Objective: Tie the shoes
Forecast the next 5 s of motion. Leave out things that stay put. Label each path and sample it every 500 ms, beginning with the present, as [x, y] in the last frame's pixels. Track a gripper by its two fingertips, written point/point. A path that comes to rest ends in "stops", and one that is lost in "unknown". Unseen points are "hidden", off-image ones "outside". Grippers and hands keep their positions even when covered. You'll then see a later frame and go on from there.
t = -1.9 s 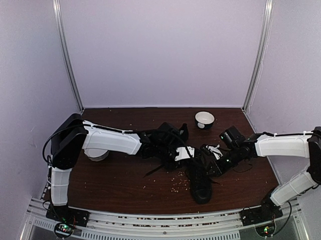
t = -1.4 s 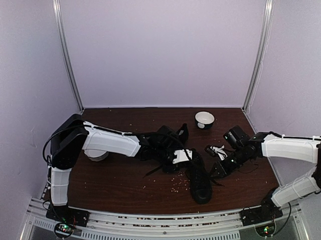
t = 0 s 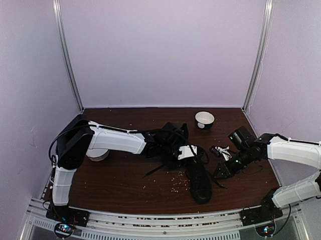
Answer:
robot's left gripper: [190, 159]/[190, 166] [186, 168]/[186, 168] [190, 152]/[190, 166] [193, 157]/[193, 167] [190, 165]/[190, 165] [188, 166]/[188, 166] [189, 168]/[189, 168] [189, 169]/[189, 169] [189, 169]/[189, 169] [188, 167]/[188, 170] [192, 153]/[191, 170]
robot's right gripper: [212, 179]/[212, 179] [212, 179]/[212, 179] [212, 179]/[212, 179] [212, 179]/[212, 179] [212, 179]/[212, 179] [213, 180]/[213, 180] [218, 177]/[218, 177] [204, 162]/[208, 161] [197, 163]/[199, 163] stops

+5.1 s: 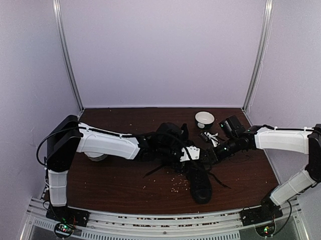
robot's left gripper: [199, 152]/[197, 170] [199, 161]/[196, 174] [199, 162]/[199, 165] [198, 162]/[198, 162] stops

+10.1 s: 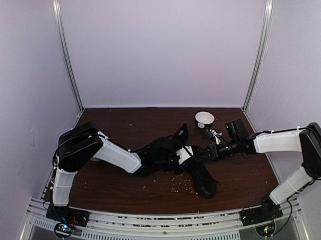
robot's left gripper: [196, 159]/[197, 160] [196, 160]/[196, 161] [195, 160]/[195, 161] [196, 159]/[196, 159] [196, 159]/[196, 159] [195, 161]/[195, 161] [193, 156]/[194, 158] [191, 158]/[192, 161] [190, 161]/[190, 161] [191, 157]/[192, 161] [192, 153]/[194, 163]

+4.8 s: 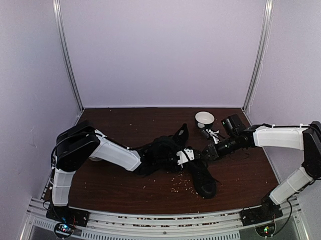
robot's left gripper: [192, 153]/[193, 163] [194, 152]/[196, 162] [199, 153]/[200, 161] [200, 159]/[200, 159] [200, 158]/[200, 158] [199, 158]/[199, 158] stops

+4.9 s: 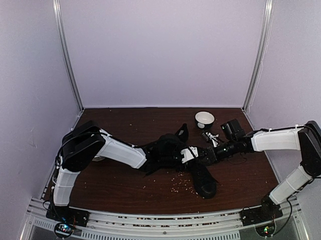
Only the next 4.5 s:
robot's left gripper: [197, 159]/[197, 159] [196, 156]/[197, 162] [198, 154]/[197, 165] [199, 152]/[198, 162] [199, 153]/[197, 167] [201, 156]/[199, 165] [200, 160]/[199, 164] [200, 158]/[200, 162] [201, 159]/[201, 159] [201, 158]/[201, 158]
robot's right gripper: [196, 162]/[198, 162] [198, 160]/[198, 160] [199, 161]/[199, 161] [200, 159]/[200, 159] [200, 159]/[200, 159] [200, 159]/[200, 159] [200, 160]/[200, 160] [201, 160]/[201, 160] [200, 159]/[200, 159] [202, 152]/[203, 152]

